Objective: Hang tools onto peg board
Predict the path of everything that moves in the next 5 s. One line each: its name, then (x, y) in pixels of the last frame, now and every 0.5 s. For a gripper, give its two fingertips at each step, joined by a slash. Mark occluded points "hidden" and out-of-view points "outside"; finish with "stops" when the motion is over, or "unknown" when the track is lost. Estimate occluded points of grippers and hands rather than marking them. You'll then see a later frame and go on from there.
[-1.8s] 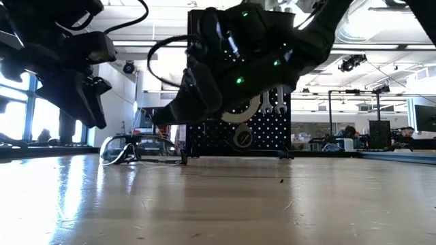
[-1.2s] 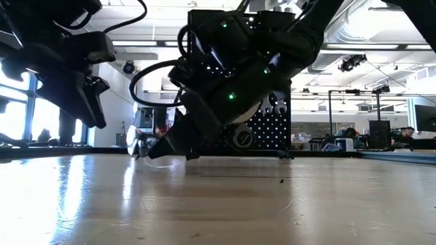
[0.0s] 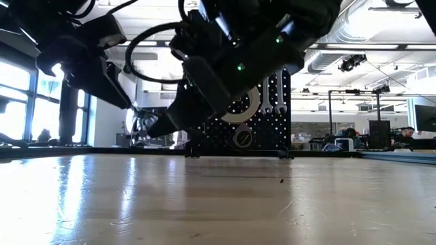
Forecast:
clear safety glasses: (156, 129) (165, 129) (182, 117) (203, 91) (210, 78) (211, 75) (211, 75) (213, 46) hidden hidden hidden
robot's left gripper: (131, 106)/(127, 106) (139, 99)/(135, 98) (148, 85)/(145, 83) (159, 14)/(155, 5) outside outside outside outside outside outside outside
robot's right gripper: (156, 130)/(156, 130) (165, 137)/(165, 137) (178, 125)/(178, 125) (209, 93)/(209, 93) (212, 84)/(212, 83) (212, 84)/(212, 83) (212, 84)/(212, 83) (212, 60)/(212, 60) outside outside outside

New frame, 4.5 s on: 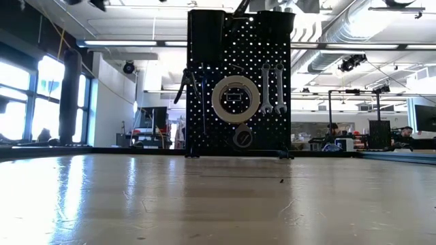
robot's right gripper: outside outside outside outside outside outside (230, 3)/outside outside outside outside outside

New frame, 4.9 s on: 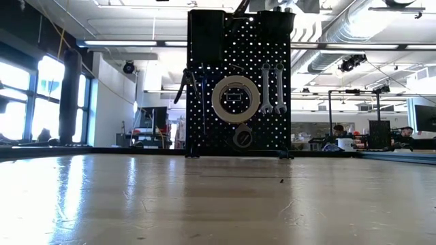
clear safety glasses: hidden hidden hidden hidden (217, 0) (212, 0) (210, 0) stops
robot's left gripper: outside outside outside outside outside outside outside outside (212, 4)/outside outside outside

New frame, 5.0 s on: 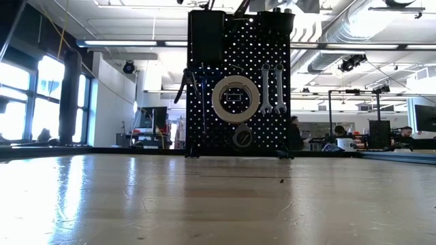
robot's left gripper: outside outside outside (165, 7)/outside outside (146, 12)/(142, 3) (152, 5)/outside (155, 4)/outside outside (153, 4)/outside (133, 18)/(123, 8)

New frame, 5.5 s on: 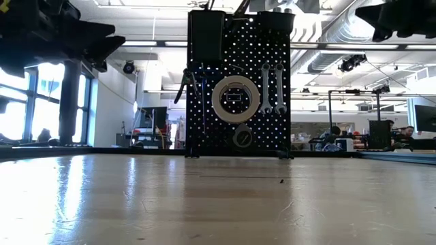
robot's right gripper: (356, 11)/(356, 11) (352, 22)/(352, 22) (341, 46)/(341, 46) (335, 61)/(335, 61) (333, 68)/(333, 68) stops

